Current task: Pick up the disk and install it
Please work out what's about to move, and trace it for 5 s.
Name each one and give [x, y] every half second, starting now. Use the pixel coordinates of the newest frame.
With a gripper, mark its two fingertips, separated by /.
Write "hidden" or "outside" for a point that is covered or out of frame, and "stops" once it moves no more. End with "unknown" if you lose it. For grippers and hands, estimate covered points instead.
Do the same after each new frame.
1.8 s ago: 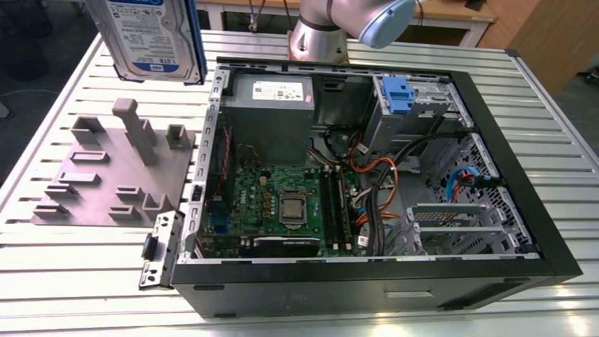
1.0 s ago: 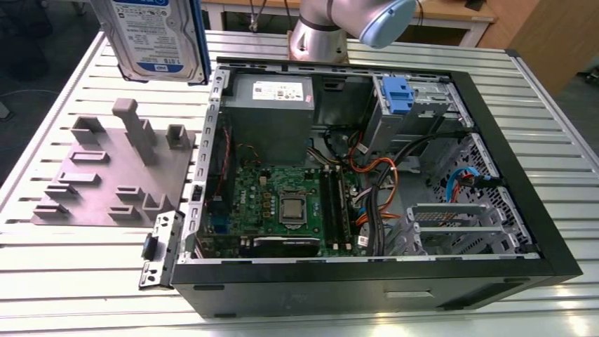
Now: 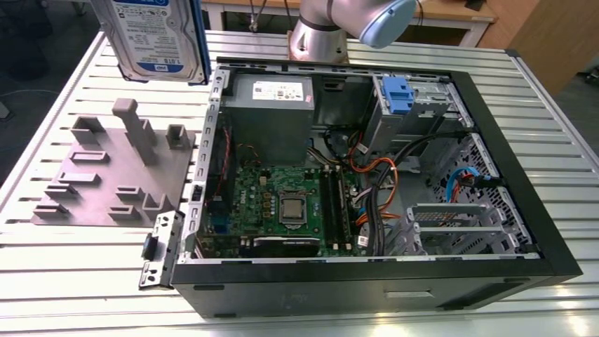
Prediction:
hard disk in blue caddy: [152, 25] [150, 29] [148, 33] [154, 35] [163, 36] [168, 39] [176, 42] [186, 44] [205, 47] [212, 51] [226, 55]
gripper: outside outside/[105, 1] outside/[102, 6] outside/[106, 8] outside/[119, 10] outside/[125, 12] [139, 1]/[130, 15] [154, 4]/[147, 18] [175, 7]/[169, 21] [183, 13]/[177, 27] [194, 19]/[189, 34]

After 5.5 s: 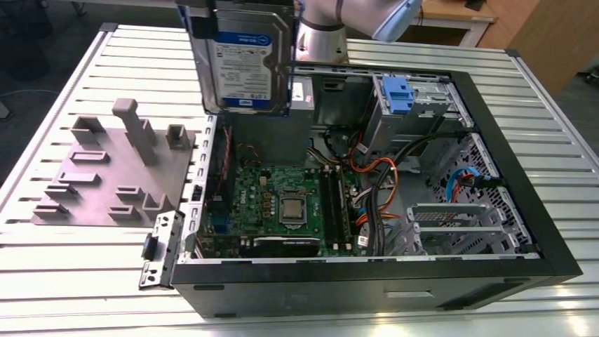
hard disk in blue caddy: [244, 59] [262, 61] [276, 63] [286, 64] [287, 64] [293, 64] [305, 64] [311, 65] [317, 66] [322, 67] [326, 68]
gripper: [216, 23]/[212, 38] [236, 27]/[233, 42] [251, 30]/[248, 44] [259, 31]/[257, 46] [260, 31]/[258, 46] [266, 32]/[264, 47] [278, 33]/[277, 48] [291, 34]/[290, 49] [297, 35]/[297, 50] stops

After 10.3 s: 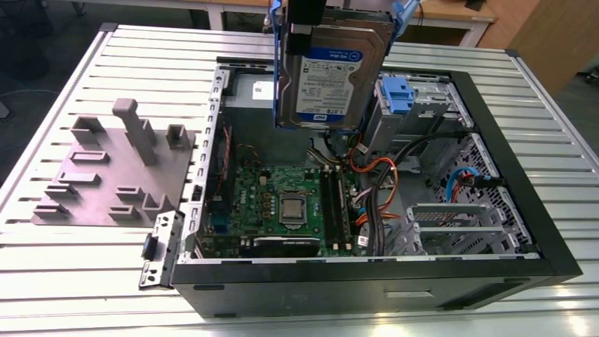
hard disk in blue caddy: [330, 69] [331, 71] [331, 72] [331, 73] [331, 75] [332, 78] [338, 82] [345, 86] [352, 90] [354, 95] [355, 98]
gripper: [300, 38]/[300, 54] [300, 40]/[300, 56] [300, 41]/[300, 57] [300, 41]/[300, 58] [300, 43]/[301, 59] [301, 46]/[301, 63] [303, 51]/[303, 68] [318, 53]/[320, 71] [323, 56]/[324, 74] [324, 62]/[325, 81] [324, 66]/[326, 84]

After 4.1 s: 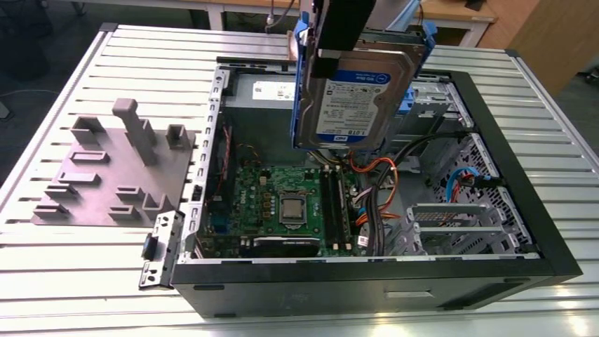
hard disk in blue caddy: [353, 91] [354, 95] [355, 98] [356, 99] [357, 103] [358, 108] [360, 112] [365, 116] [377, 120] [385, 122] [388, 126]
gripper: [323, 57]/[324, 75] [324, 63]/[325, 82] [324, 66]/[326, 85] [324, 66]/[326, 85] [324, 66]/[326, 85] [324, 67]/[326, 87] [326, 75]/[327, 95] [330, 83]/[332, 104] [346, 86]/[349, 107] [354, 87]/[357, 109] [355, 91]/[359, 113]

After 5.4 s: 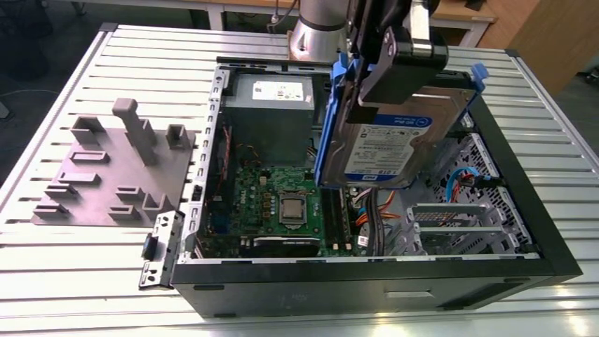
hard disk in blue caddy: [389, 130] [390, 131] [390, 132] [391, 134] [393, 139] [406, 143] [417, 148] [427, 154] [438, 159] [450, 163] [458, 165]
gripper: [356, 96]/[360, 118] [357, 97]/[360, 120] [357, 97]/[360, 120] [357, 98]/[361, 121] [359, 104]/[363, 128] [372, 108]/[377, 132] [390, 113]/[395, 136] [397, 122]/[403, 145] [409, 127]/[416, 151] [423, 131]/[430, 155] [436, 133]/[444, 157]

